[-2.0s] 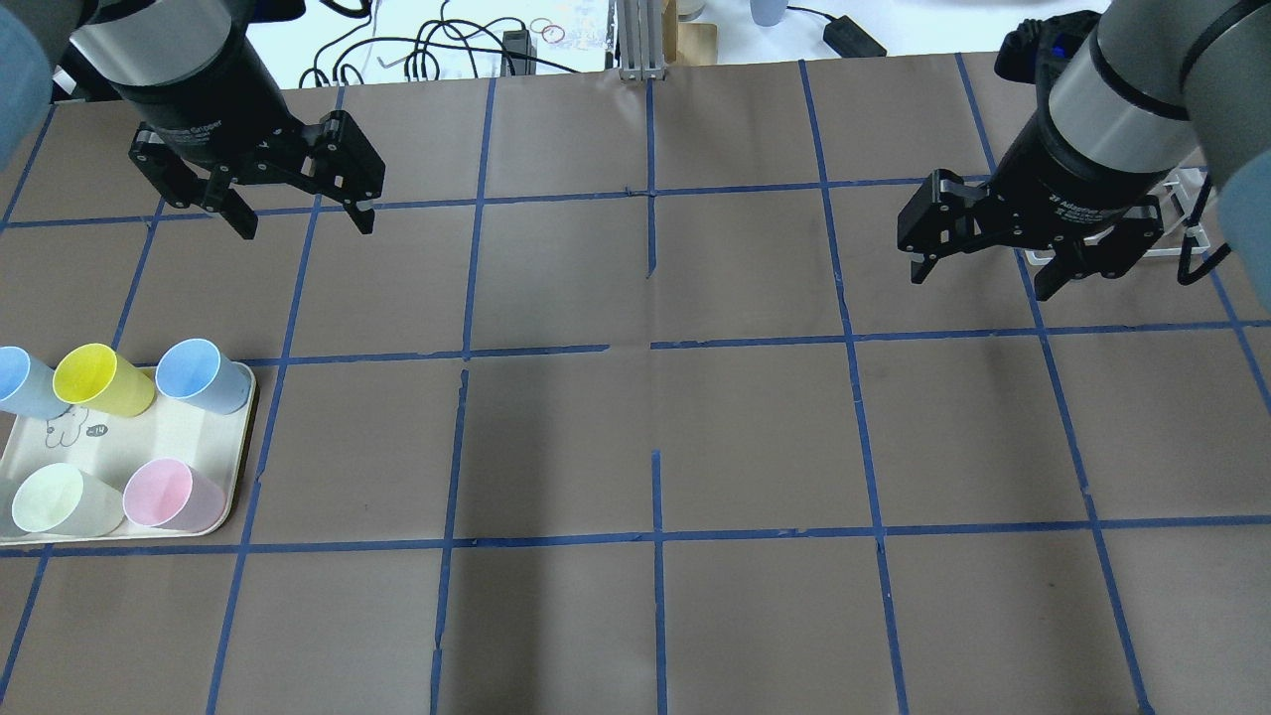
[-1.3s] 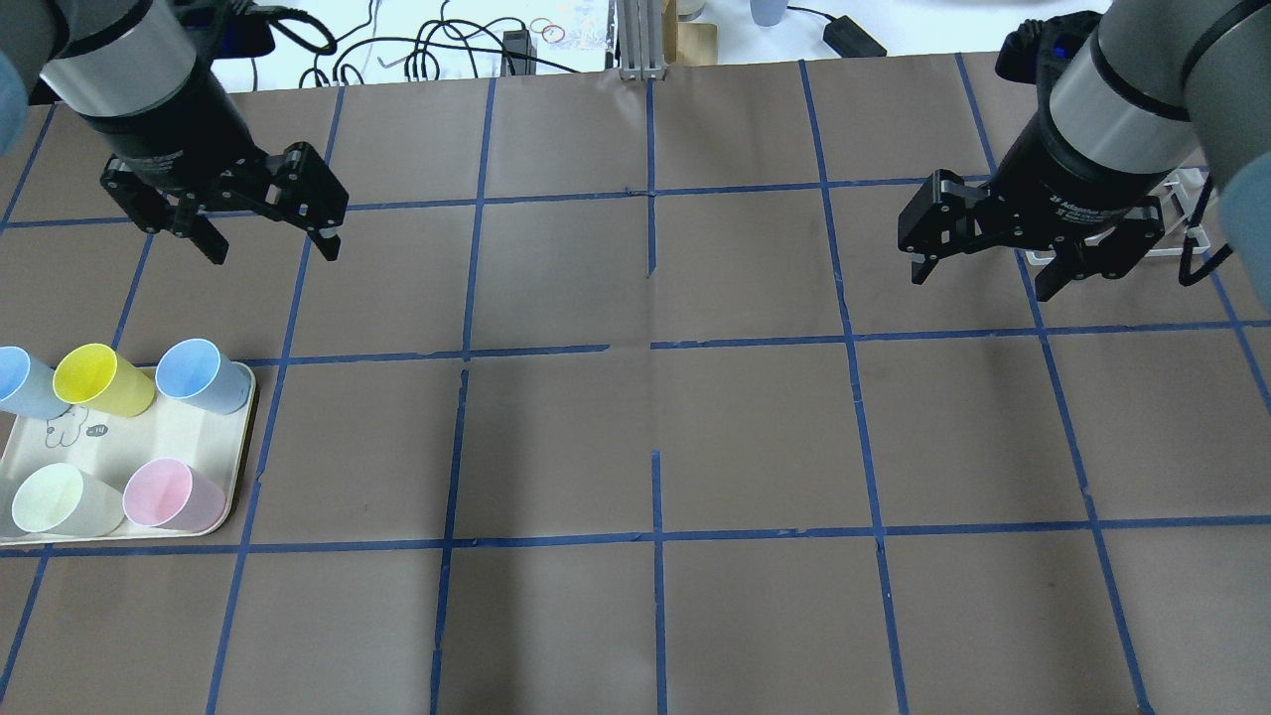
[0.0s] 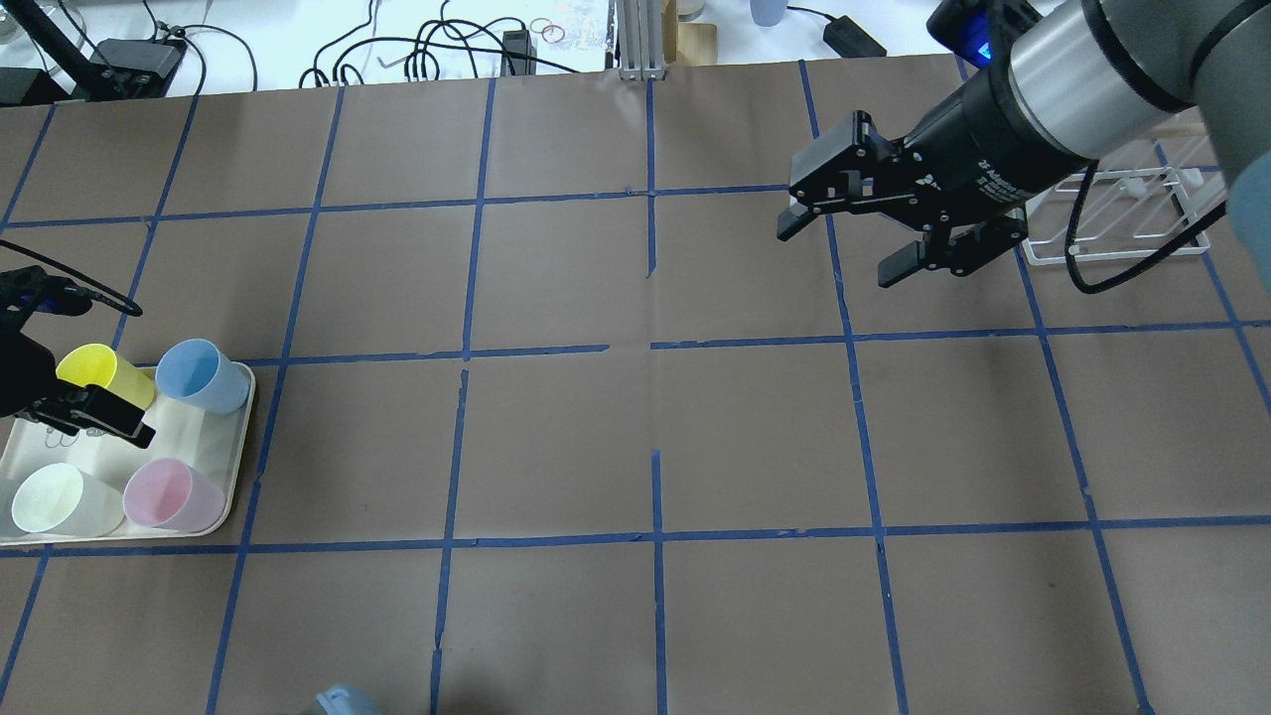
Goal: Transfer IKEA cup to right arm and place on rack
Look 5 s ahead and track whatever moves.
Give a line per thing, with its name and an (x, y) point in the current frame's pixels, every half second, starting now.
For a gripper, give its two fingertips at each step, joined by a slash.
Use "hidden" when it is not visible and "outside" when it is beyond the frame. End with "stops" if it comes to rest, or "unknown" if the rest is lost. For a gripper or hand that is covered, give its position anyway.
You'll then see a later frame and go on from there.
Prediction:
pink plastic cup: (175, 496) (175, 496) (175, 496) (175, 496) (175, 496) (178, 494) (178, 490) (165, 480) (165, 437) (269, 364) (385, 288)
robot's left gripper: (79, 426)/(146, 436) (94, 458)/(159, 466) (100, 469)/(164, 473) (110, 477)/(172, 479) (118, 487)/(171, 488) (135, 491)/(163, 491) (145, 488)/(146, 488) (129, 477)/(130, 477) (125, 439)/(127, 439) (232, 373)/(234, 373) (384, 291)/(384, 290)
robot's right gripper: (790, 234)/(882, 277) (743, 162)/(815, 229) (784, 140)/(825, 217) (772, 123)/(791, 212) (764, 96)/(767, 203) (751, 76)/(748, 192) (730, 72)/(725, 182) (719, 87)/(716, 189) stops

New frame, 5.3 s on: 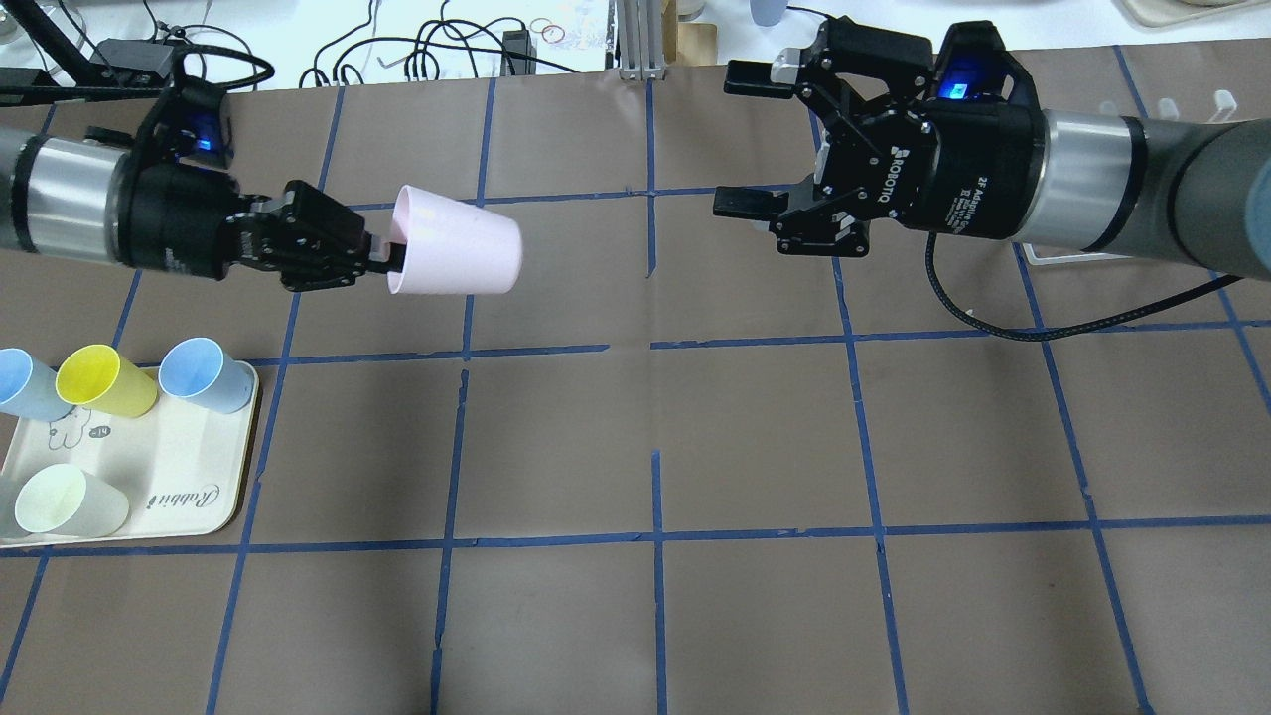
pink plastic cup: (455, 242) (532, 212) (609, 181) (686, 151) (692, 150) (693, 151) (715, 142) (745, 129) (791, 132) (904, 198) (1001, 220)
robot's left gripper: (479, 236)/(479, 235) (602, 193)/(602, 191) (651, 183)/(651, 181) (656, 185)/(656, 184) (658, 188)/(658, 186) (658, 188)/(658, 186) (658, 187)/(658, 185) (658, 192)/(659, 183) (630, 214)/(640, 141) (535, 247)/(556, 181) (454, 300)/(508, 270)
robot's right gripper: (726, 82)/(716, 196) (729, 86)/(718, 199) (727, 91)/(716, 206) (728, 85)/(717, 210) (727, 82)/(714, 219) (723, 90)/(711, 219) (713, 105)/(705, 202) (732, 86)/(721, 185) (815, 68)/(801, 165) (919, 126)/(920, 209) (1028, 224)/(1074, 257)

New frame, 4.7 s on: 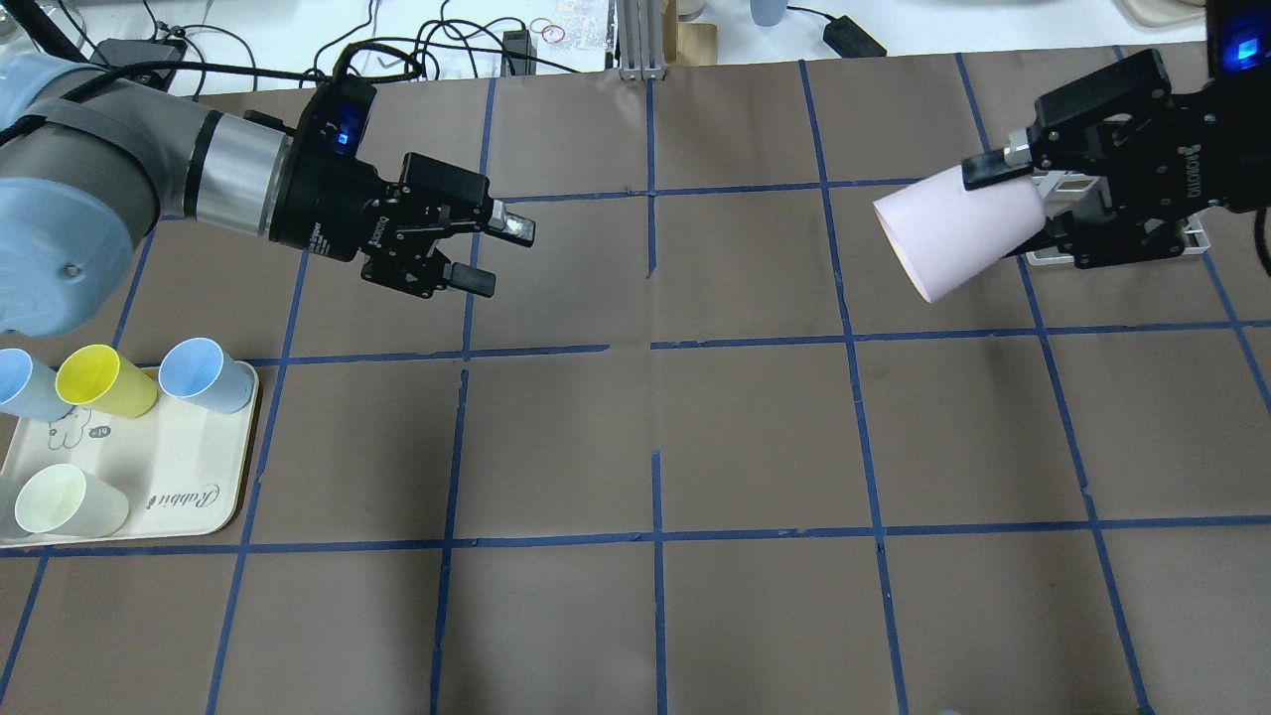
pink plastic cup: (959, 230) (1040, 210) (1121, 190) (1184, 174) (1174, 170) (1165, 166) (1154, 175) (1143, 189) (1131, 203) (1118, 214) (1112, 207)
robot's left gripper: (497, 282)/(533, 236) (426, 310)/(494, 302) (353, 238)/(443, 248) (304, 228)/(410, 229) (262, 245)/(371, 245) (242, 258)/(348, 255) (253, 251)/(355, 248) stops
robot's right gripper: (965, 183)/(989, 242) (1087, 227)/(1145, 245) (1163, 194)/(1230, 187) (1168, 153)/(1232, 140) (1159, 145)/(1219, 129) (1151, 148)/(1209, 132) (1140, 161)/(1196, 146) (1128, 177)/(1182, 164) (1116, 191)/(1167, 179) (1110, 195)/(1167, 182) (1111, 195)/(1184, 178)

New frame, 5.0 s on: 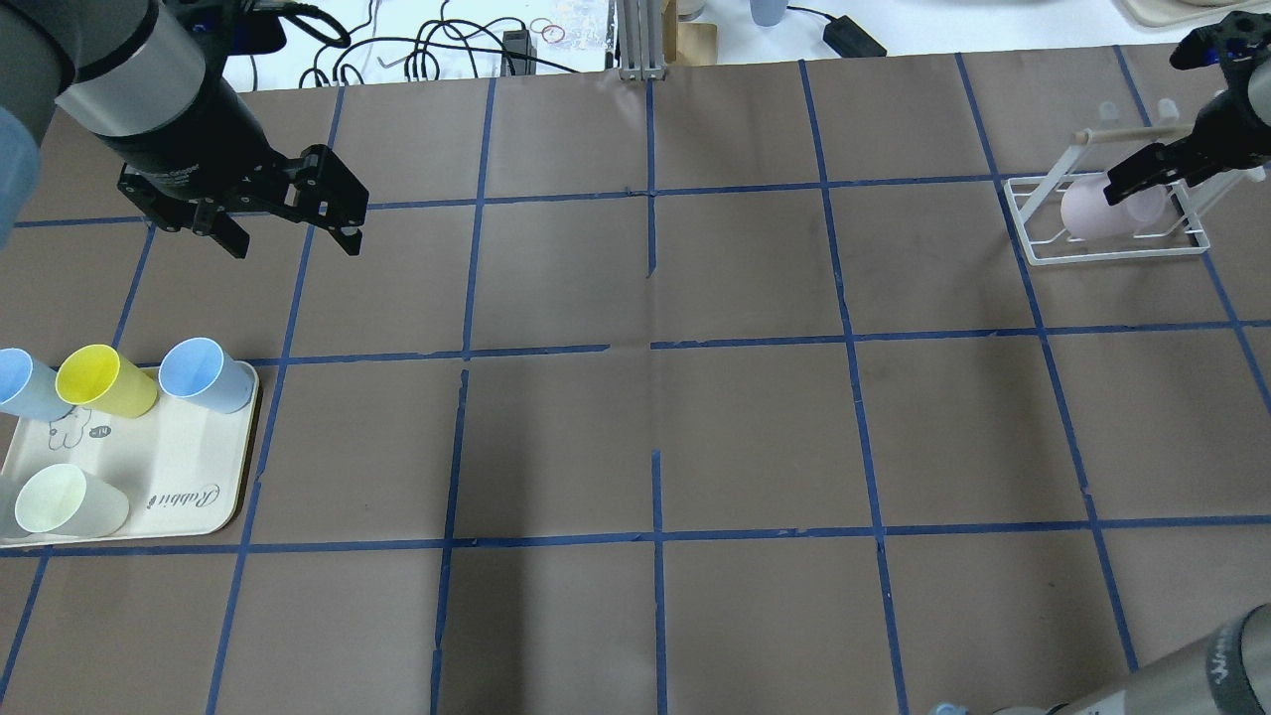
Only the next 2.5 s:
robot's left gripper: (249, 248)/(353, 244) (237, 221)/(341, 218) stops
robot's right gripper: (1113, 194)/(1186, 178) (1143, 191)/(1228, 181) (1110, 209)/(1210, 210) (983, 229)/(1088, 232) (931, 260)/(1041, 260) (910, 287)/(1022, 284)

